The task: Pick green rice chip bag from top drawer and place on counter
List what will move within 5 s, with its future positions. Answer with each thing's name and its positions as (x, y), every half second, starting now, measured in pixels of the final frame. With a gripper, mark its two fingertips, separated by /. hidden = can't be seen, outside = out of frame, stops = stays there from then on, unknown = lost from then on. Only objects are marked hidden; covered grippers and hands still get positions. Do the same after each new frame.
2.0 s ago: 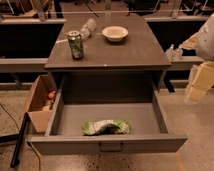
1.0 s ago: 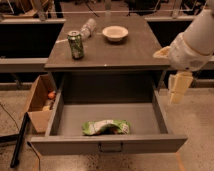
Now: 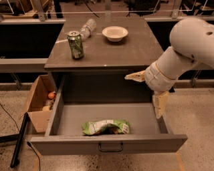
robot gripper: (125, 78)/(158, 118) (120, 83)/(157, 120) (115, 88)/(155, 122) (107, 88)/(149, 114) (98, 93)/(140, 112) (93, 101)/(134, 115) (92, 110)/(130, 122) (96, 116)/(135, 129) (98, 120)/(134, 131) (100, 123)/(129, 131) (104, 120)/(128, 128)

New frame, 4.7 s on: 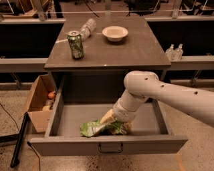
green rice chip bag: (104, 128) (105, 123) (107, 118) (108, 112) (113, 104) (125, 89) (133, 73) (137, 60) (130, 51) (123, 46) (118, 44)
robot gripper: (101, 124)/(128, 132) (106, 117)/(128, 126) (111, 111)/(129, 121) (117, 104)/(130, 117) (123, 97)/(134, 109) (134, 83)/(145, 95) (143, 68)/(153, 81) (147, 54)/(157, 67) (140, 45)/(150, 57) (132, 38)/(142, 49) (127, 35)/(137, 46)

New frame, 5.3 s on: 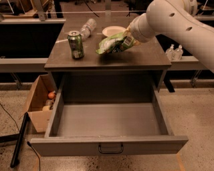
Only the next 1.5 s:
green rice chip bag: (116, 44) (118, 46) (121, 46) (121, 47)
robot gripper: (124, 34)/(134, 45) (120, 32)/(138, 50) (123, 29)/(153, 58) (129, 29)/(164, 63)

